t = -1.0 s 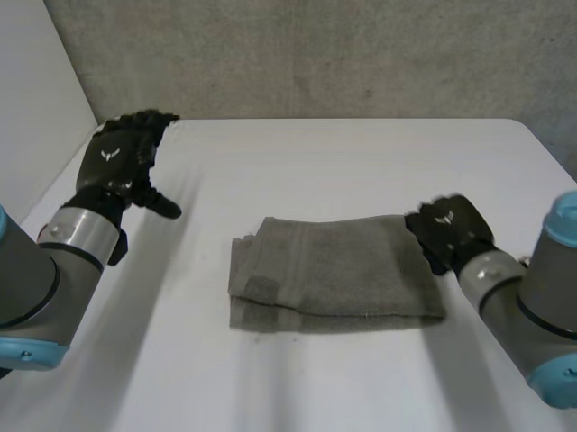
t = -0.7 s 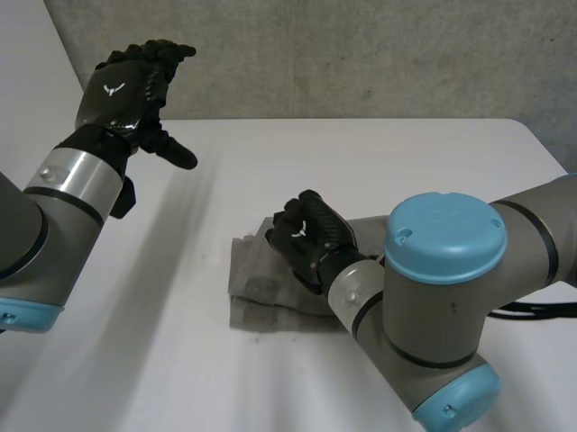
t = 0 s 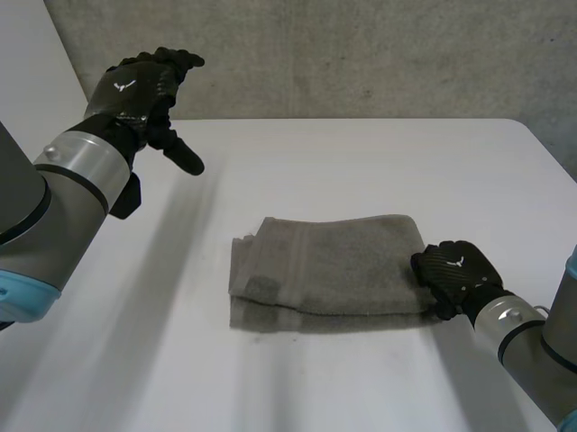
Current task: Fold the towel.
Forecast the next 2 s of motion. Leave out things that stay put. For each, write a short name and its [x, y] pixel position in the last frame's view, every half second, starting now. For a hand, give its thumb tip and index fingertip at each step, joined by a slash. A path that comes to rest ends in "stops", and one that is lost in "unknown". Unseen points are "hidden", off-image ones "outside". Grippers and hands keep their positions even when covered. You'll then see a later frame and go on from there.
gray towel: [334, 274] [331, 273] [287, 278] stops
left robot hand: [199, 170]/[202, 62] [206, 179]/[210, 73] [202, 193]/[211, 93] [228, 237]/[239, 147] [250, 273]/[261, 191]
right robot hand: [433, 293]/[417, 273] [434, 283]/[423, 263] [226, 334]/[210, 322] [297, 282]/[272, 232] [353, 241]/[322, 159]

